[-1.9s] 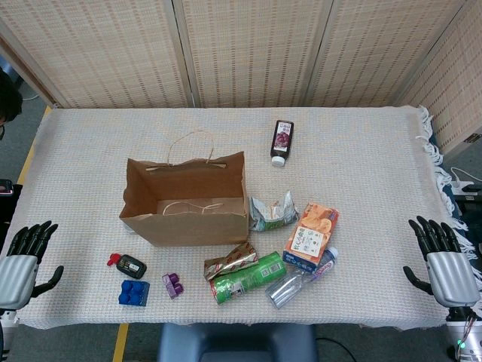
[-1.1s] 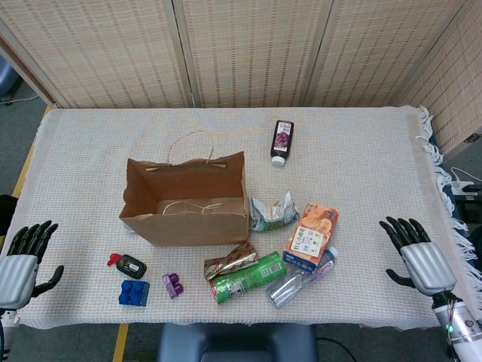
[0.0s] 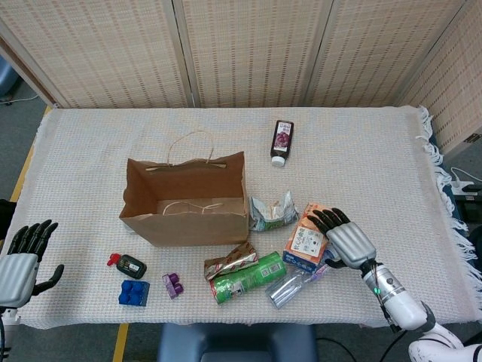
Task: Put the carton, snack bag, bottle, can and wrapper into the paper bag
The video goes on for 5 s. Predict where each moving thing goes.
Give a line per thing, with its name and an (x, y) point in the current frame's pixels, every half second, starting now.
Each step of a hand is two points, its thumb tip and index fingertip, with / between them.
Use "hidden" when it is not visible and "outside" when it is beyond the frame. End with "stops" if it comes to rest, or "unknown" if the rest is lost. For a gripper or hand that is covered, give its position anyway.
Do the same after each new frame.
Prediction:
orange and blue carton: (311, 237) (306, 235) (306, 234) (307, 236) (310, 241) (310, 241) (310, 241) (310, 241) (310, 235) (329, 196) (313, 153)
clear plastic bottle: (301, 278) (301, 278) (302, 279) (303, 281) (306, 283) stops
right robot hand: (326, 261)/(308, 216) (309, 266)/(285, 223) (307, 262)/(285, 219) (305, 259)/(284, 218) (305, 259)/(285, 219) (310, 261)/(289, 218) (313, 262)/(292, 219) (312, 265)/(289, 223) (310, 254)/(297, 219) (327, 218)/(322, 179) (308, 184)/(308, 135)

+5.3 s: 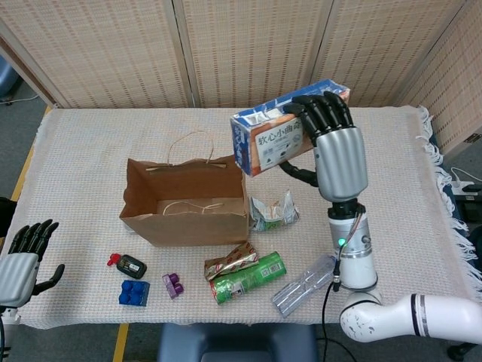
orange and blue carton: (288, 126) (199, 155) (187, 169) (209, 162) (219, 166) (210, 183) (206, 194) stops
right robot hand: (282, 164)/(285, 108) (200, 194)/(188, 143) (181, 207)/(163, 172) (194, 201)/(179, 166) (199, 199)/(184, 164) (204, 197)/(183, 156) (256, 191)/(236, 143) (318, 207)/(303, 156) (312, 230)/(300, 184) (283, 230)/(273, 193) (277, 223)/(271, 196)

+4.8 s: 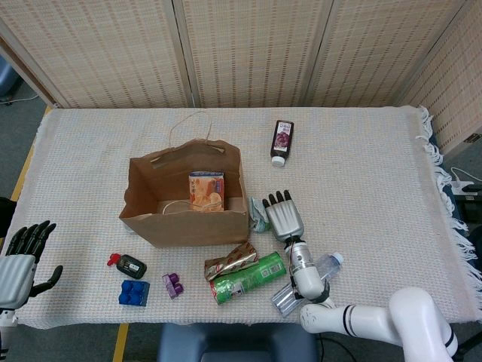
orange and blue carton: (206, 193) (206, 193) (206, 193) (206, 193) (206, 193) (206, 194) (203, 202) stops
white and green snack bag: (271, 215) (282, 204) (316, 148) (253, 137) (200, 164) (199, 177) (218, 217) stops
right robot hand: (270, 228)/(264, 200) (287, 216)/(281, 191) (321, 167)/(327, 138) (263, 160)/(264, 123) (211, 181)/(202, 147) (208, 186)/(191, 137) (219, 190)/(198, 133) (275, 188)/(259, 134) (315, 224)/(289, 178) (330, 274)/(293, 236) (330, 295)/(291, 260)

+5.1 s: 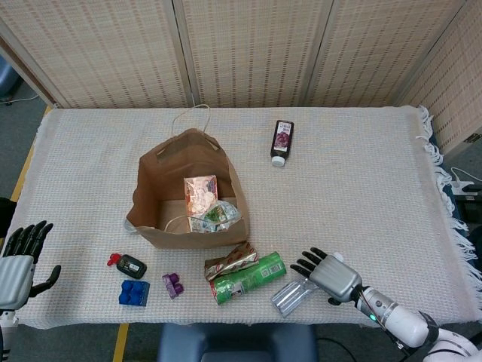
clear plastic bottle: (307, 285) (309, 287) (326, 251) (316, 199) (256, 172) (208, 160) (182, 160) (172, 165) (183, 168) (188, 186) (186, 209)
right robot hand: (330, 300)/(291, 266) (327, 300)/(298, 273) (338, 265)/(325, 234) (323, 215)/(322, 182) (264, 191)/(267, 155) (219, 181)/(223, 145) (194, 181)/(198, 147) (181, 185)/(183, 142) (189, 187)/(189, 134) (193, 192)/(193, 136) (212, 195)/(212, 133)

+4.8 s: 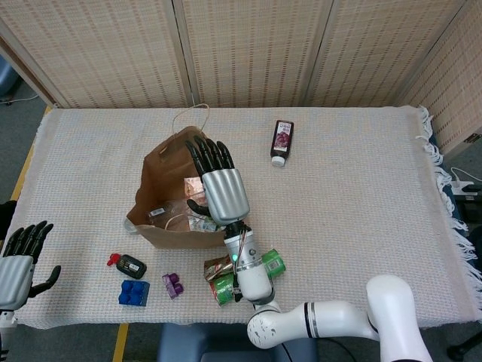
clear plastic bottle: (185, 209) (186, 208) (192, 210) (191, 221) stops
green can with red lid: (248, 278) (248, 278) (248, 278) (248, 278) (248, 278) (248, 278) (249, 280) (250, 278) (254, 286) (259, 298) (268, 287)
right robot hand: (188, 201)/(187, 141) (240, 187)/(240, 123) (313, 220)/(298, 164) (296, 269)/(264, 228) (276, 294)/(239, 259) (277, 304)/(240, 268) (273, 310)/(236, 274) (273, 309)/(237, 271) (276, 311)/(241, 273) (277, 314)/(247, 280) (281, 303)/(260, 272)

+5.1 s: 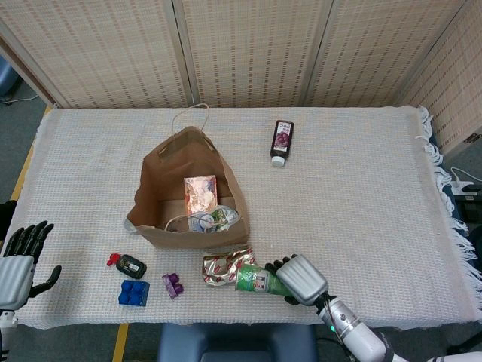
green can with red lid: (273, 282) (315, 244) (319, 179) (242, 157) (197, 162) (176, 172) (176, 195) (183, 207) stops
right robot hand: (286, 299)/(266, 266) (324, 266)/(313, 228) (319, 204)/(324, 159) (246, 184)/(249, 138) (206, 187)/(207, 146) (186, 197)/(184, 159) (187, 196)/(182, 150) (231, 194)/(227, 141) (296, 222)/(285, 173) (307, 273)/(280, 233) (284, 294)/(252, 258)

